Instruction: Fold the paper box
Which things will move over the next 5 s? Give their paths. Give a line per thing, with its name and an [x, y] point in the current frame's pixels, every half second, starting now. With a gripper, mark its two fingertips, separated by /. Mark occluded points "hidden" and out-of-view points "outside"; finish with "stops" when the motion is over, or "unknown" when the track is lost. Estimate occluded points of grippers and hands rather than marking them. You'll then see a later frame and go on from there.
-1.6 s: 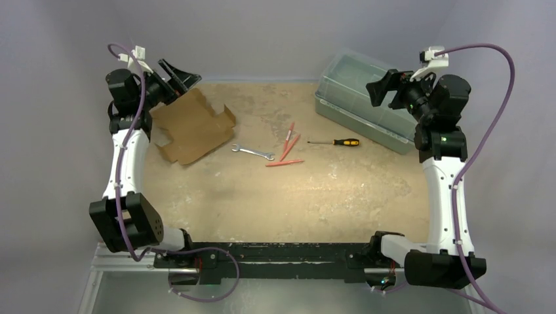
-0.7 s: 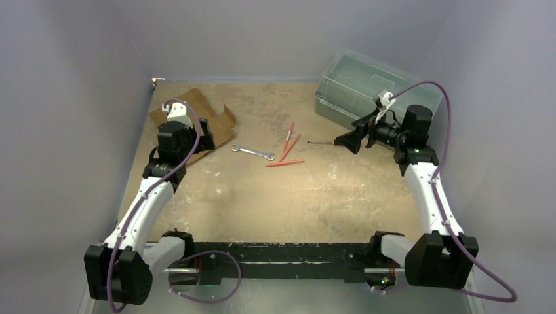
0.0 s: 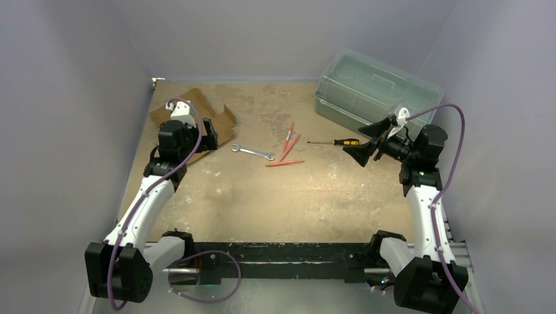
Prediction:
brown cardboard box blank: [192, 127] [192, 127] [192, 127] [192, 127] [190, 127] [207, 138] [235, 176] [261, 198] [282, 191] stops
robot's left gripper: [190, 136]/[216, 134] [206, 136]/[226, 148] [218, 144]/[223, 150] [216, 144]/[220, 148] [214, 144]/[215, 145] [231, 127]/[232, 127] [269, 176]/[269, 176] [294, 185]/[295, 185] [308, 162]/[325, 163] [257, 132]/[276, 144] [254, 141]/[270, 156]
robot's right gripper: [344, 146]/[359, 129] [344, 145]/[357, 129] [342, 147]/[354, 130] [340, 148]/[353, 130] [339, 149]/[353, 132] [339, 150]/[353, 132] [337, 152]/[349, 135] [331, 156]/[342, 139] [332, 153]/[346, 137] [330, 154]/[344, 142] [328, 162]/[342, 154]

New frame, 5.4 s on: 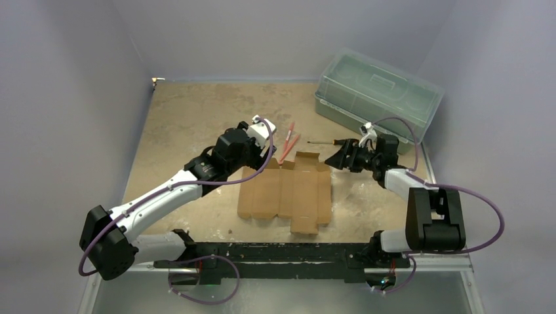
brown cardboard box blank: [286, 192] [286, 192] [286, 191] [286, 191] [291, 177] [294, 191] stops
robot's left gripper: [252, 140]/[269, 154] [251, 139]/[268, 153] [249, 138]/[266, 152] [249, 138]/[266, 152] [248, 127]/[266, 142] [261, 136]/[275, 150] [275, 145]/[288, 167] [261, 156]/[276, 172] [264, 161]/[280, 175] [255, 163]/[275, 176] [258, 167]/[275, 181]
robot's right gripper: [326, 161]/[338, 163] [327, 171]/[333, 173] [322, 174]/[326, 176] [323, 175]/[324, 175] [324, 149]/[324, 149] [322, 158]/[322, 158] stops

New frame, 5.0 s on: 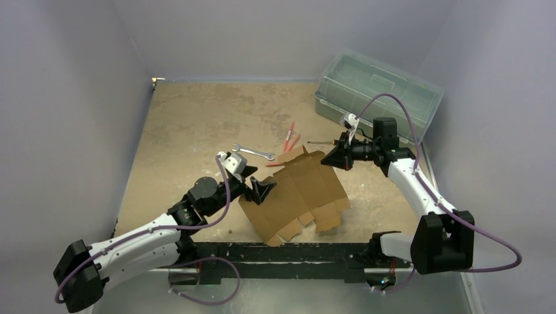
robot's left gripper: [259, 168]/[275, 182] [256, 166]/[275, 182] [263, 160]/[280, 179] [260, 167]/[275, 187] [265, 166]/[276, 180] [262, 154]/[281, 169] [273, 142]/[289, 157] [281, 143]/[292, 156] [285, 146]/[293, 158] [259, 145]/[276, 160] [240, 186]/[252, 192]

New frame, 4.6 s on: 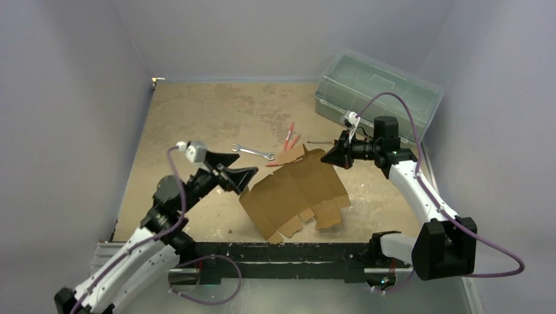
robot's left gripper: [241, 154]/[258, 167] [241, 193]/[255, 196] [256, 203]/[264, 204] [246, 179]/[263, 183] [251, 137]/[263, 142] [263, 150]/[269, 154] [273, 158]/[279, 164] [274, 161]/[280, 166] [277, 163]/[283, 168] [271, 152]/[279, 160] [275, 161]/[281, 169]

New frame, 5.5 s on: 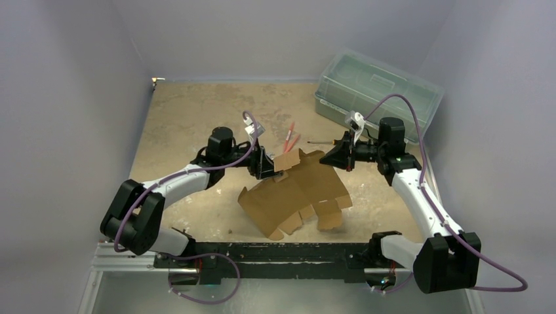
brown cardboard box blank: [295, 193] [296, 193] [295, 194] [295, 194] [295, 194] [295, 194] [296, 191] [297, 185] [297, 181] stops
robot's left gripper: [277, 165]/[282, 172] [280, 169]/[282, 171] [256, 145]/[268, 160] [268, 152]/[281, 175] [282, 165]/[300, 193] [275, 160]/[295, 179] [284, 158]/[288, 161] [286, 151]/[287, 151] stops
robot's right gripper: [320, 159]/[320, 159] [320, 159]/[320, 159] [320, 159]/[320, 159] [320, 159]/[320, 159] [319, 160]/[320, 160] [319, 160]/[319, 160] [319, 160]/[319, 160] [318, 166]/[320, 158] [329, 140]/[331, 122] [317, 141]/[321, 131] [318, 146]/[323, 136]

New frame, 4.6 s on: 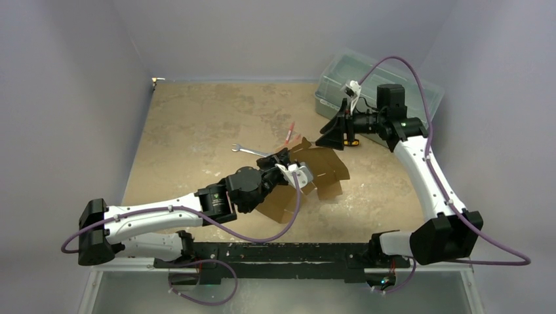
robot's left gripper: [289, 148]/[289, 149] [289, 148]/[289, 149] [291, 150]/[292, 150] [291, 152]/[291, 153] [287, 154]/[287, 155] [284, 155]/[285, 156] [229, 163]/[252, 173] [247, 164]/[269, 172] [255, 152]/[267, 157] [273, 161]/[281, 166] [249, 146]/[268, 156]
robot's right gripper: [316, 142]/[320, 131] [319, 148]/[324, 138] [320, 148]/[320, 147] [320, 165]/[327, 141] [323, 180]/[328, 157] [325, 164]/[325, 164] stops

